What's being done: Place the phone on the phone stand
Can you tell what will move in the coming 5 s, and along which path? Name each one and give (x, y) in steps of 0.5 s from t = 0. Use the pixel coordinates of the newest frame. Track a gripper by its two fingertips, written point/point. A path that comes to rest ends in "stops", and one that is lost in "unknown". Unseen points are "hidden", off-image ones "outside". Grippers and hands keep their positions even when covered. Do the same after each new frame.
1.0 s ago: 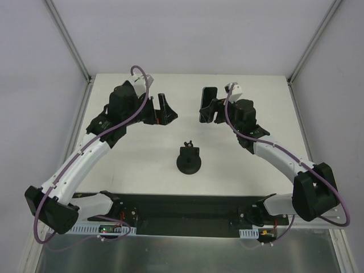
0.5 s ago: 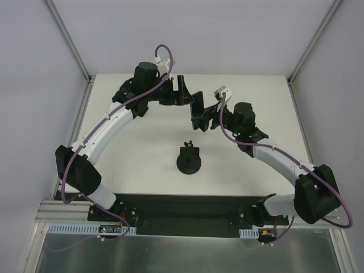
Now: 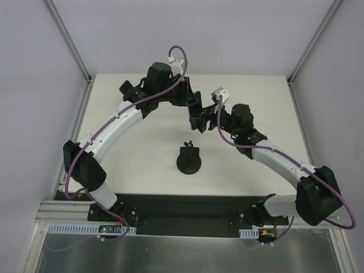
black smartphone: (195, 110) (183, 109) (162, 120) (164, 144) (168, 155) (190, 160) (201, 157) (201, 154) (198, 153) (191, 148) (180, 138)
black round-base phone stand: (189, 159) (189, 159) (189, 159) (189, 159) (189, 159) (188, 159) (189, 163) (189, 164) (190, 162) (189, 156) (178, 147)
robot's left gripper: (194, 100)/(197, 100) (183, 99)/(184, 99) (140, 122)/(141, 122) (158, 146)/(158, 146) (165, 146)/(166, 147) (189, 150)/(189, 151) (203, 149)/(202, 150) (204, 145)/(203, 146) (196, 144)/(196, 145) (189, 141)/(189, 142) (186, 135)/(187, 136)
robot's right gripper: (190, 118)/(200, 110) (193, 115)/(209, 105) (198, 141)/(208, 134) (194, 157)/(201, 153) (196, 151)/(198, 150) (197, 152)/(199, 150) (198, 152)/(200, 150) (198, 153)/(200, 151) (199, 150)/(200, 148) (203, 147)/(203, 147) (191, 157)/(204, 152)

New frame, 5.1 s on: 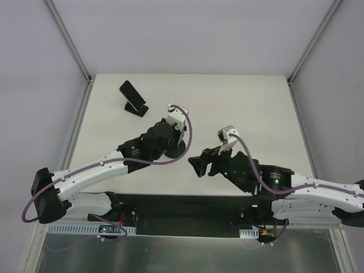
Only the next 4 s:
black smartphone: (177, 136) (168, 134) (148, 132) (125, 125) (123, 111) (124, 105) stops
black round-base phone stand: (175, 144) (166, 144) (148, 144) (127, 140) (125, 126) (126, 119) stops
robot's left gripper: (180, 129)/(180, 130) (161, 127)/(162, 128) (143, 126)/(144, 127) (118, 118)/(119, 118) (119, 104)/(120, 104) (119, 97)/(120, 97) (119, 96)/(119, 96) (114, 98)/(125, 97) (108, 97)/(127, 97)
robot's right gripper: (190, 158)/(204, 151) (200, 152)/(214, 145) (183, 136)/(194, 130) (187, 120)/(196, 116) (187, 122)/(196, 116) (186, 122)/(194, 117) (186, 122)/(193, 117) (185, 122)/(193, 117) (187, 122)/(197, 118)

